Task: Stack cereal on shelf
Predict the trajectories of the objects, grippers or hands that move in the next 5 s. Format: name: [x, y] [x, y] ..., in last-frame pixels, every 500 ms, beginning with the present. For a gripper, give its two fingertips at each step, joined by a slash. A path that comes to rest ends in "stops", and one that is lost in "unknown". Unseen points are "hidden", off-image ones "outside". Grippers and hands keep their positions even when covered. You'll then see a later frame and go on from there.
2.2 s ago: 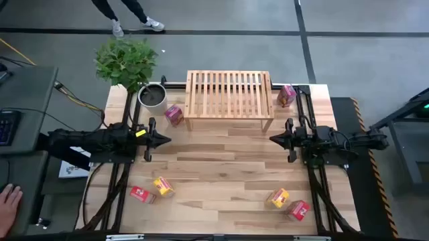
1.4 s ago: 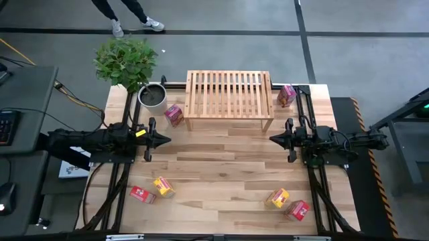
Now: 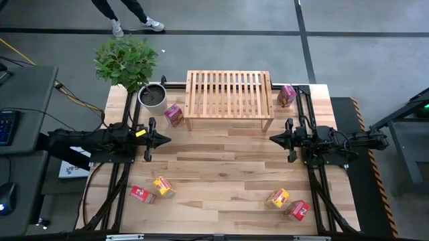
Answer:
robot's left gripper: [171, 140]/[171, 140] [171, 141]/[171, 141] [171, 141]/[171, 141] [171, 140]/[171, 140] [163, 112]/[167, 117] [169, 113]/[178, 117] [167, 108]/[177, 113] [167, 108]/[175, 115] [167, 111]/[175, 117] [168, 119]/[171, 121] [164, 111]/[167, 114]

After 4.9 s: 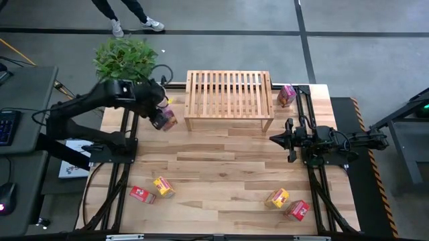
purple cereal box: [167, 120] [190, 84] [199, 75] [198, 74] [196, 74] [196, 71] stops
robot's left gripper: [160, 114]/[163, 117] [187, 76]/[189, 80] [193, 70]/[194, 74] [192, 71]/[192, 75] [191, 69]/[192, 74] [192, 65]/[193, 73] [193, 60]/[195, 69] [196, 47]/[199, 56] [206, 47]/[206, 47] [210, 82]/[210, 82] [179, 82]/[179, 82]
robot's right gripper: [269, 138]/[269, 138] [269, 138]/[269, 138] [269, 138]/[269, 138] [269, 138]/[269, 138] [269, 138]/[269, 138] [269, 138]/[269, 138] [269, 138]/[269, 138] [269, 138]/[269, 138] [269, 138]/[269, 138] [281, 123]/[281, 123] [295, 92]/[297, 92]

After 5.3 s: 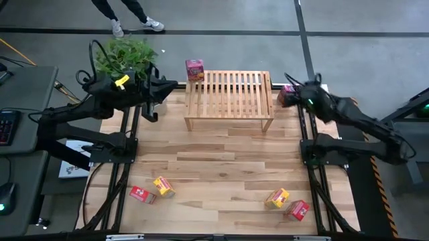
purple cereal box: [286, 96] [286, 96] [286, 96] [286, 96] [286, 96] [286, 96] [286, 96] [286, 96] [277, 89] [265, 80] [254, 71]
robot's right gripper: [286, 91]/[296, 91] [286, 94]/[297, 94] [290, 86]/[299, 92] [286, 84]/[295, 91] [285, 90]/[295, 93] [285, 94]/[296, 93] [285, 94]/[296, 93] [284, 93]/[295, 91] [283, 94]/[292, 92] [287, 89]/[291, 88] [269, 64]/[273, 62]

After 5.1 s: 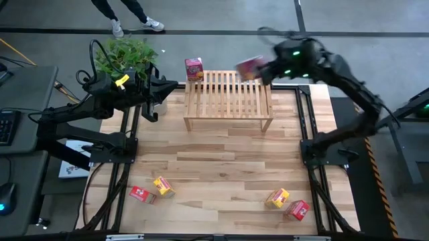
purple cereal box: [251, 69] [232, 73] [212, 77] [200, 80] [199, 82] [199, 84] [200, 85] [199, 84] [197, 83] stops
robot's left gripper: [178, 83]/[178, 83] [178, 83]/[178, 83] [165, 81]/[165, 81] [165, 81]/[165, 81] [165, 80]/[165, 80] [166, 81]/[166, 81] [173, 81]/[173, 81] stops
robot's right gripper: [252, 71]/[255, 68] [207, 91]/[209, 86] [204, 86]/[205, 81] [205, 84]/[207, 78] [199, 85]/[203, 74] [199, 78]/[203, 67] [217, 91]/[218, 90] [210, 91]/[210, 91] [205, 87]/[205, 87] [204, 83]/[204, 83] [214, 70]/[214, 70]

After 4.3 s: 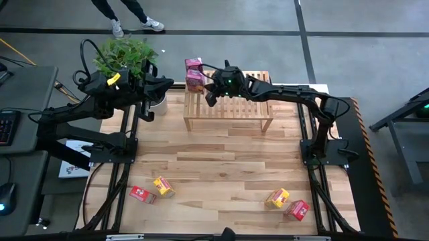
robot's left gripper: [173, 81]/[173, 81] [173, 81]/[173, 81] [173, 77]/[173, 77] [173, 77]/[173, 77] [173, 77]/[173, 77] [174, 77]/[174, 77] [179, 86]/[179, 86] [182, 92]/[183, 94] [181, 108]/[180, 118] [169, 158]/[161, 170] [167, 182]/[158, 193]
robot's right gripper: [204, 86]/[204, 86] [210, 81]/[210, 81] [209, 50]/[209, 50] [199, 55]/[199, 55] [198, 62]/[198, 62] [205, 63]/[205, 63] [233, 64]/[233, 64] [242, 76]/[242, 76] [256, 95]/[256, 95] [259, 96]/[259, 96] [260, 97]/[260, 97]

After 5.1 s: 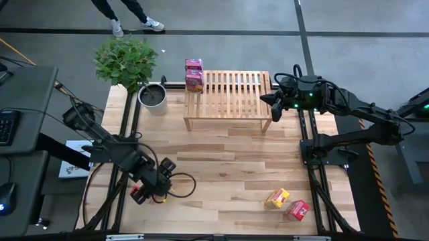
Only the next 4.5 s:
yellow cereal box: hidden hidden hidden hidden [206, 117] hidden hidden hidden [221, 84] [221, 83]
robot's left gripper: [166, 182]/[157, 192] [167, 181]/[158, 190] [168, 186]/[160, 193] [167, 182]/[162, 186] [203, 114]/[203, 121] [221, 90]/[222, 96] [215, 82]/[216, 88] [214, 78]/[215, 86] [218, 75]/[219, 85] [218, 70]/[220, 81]

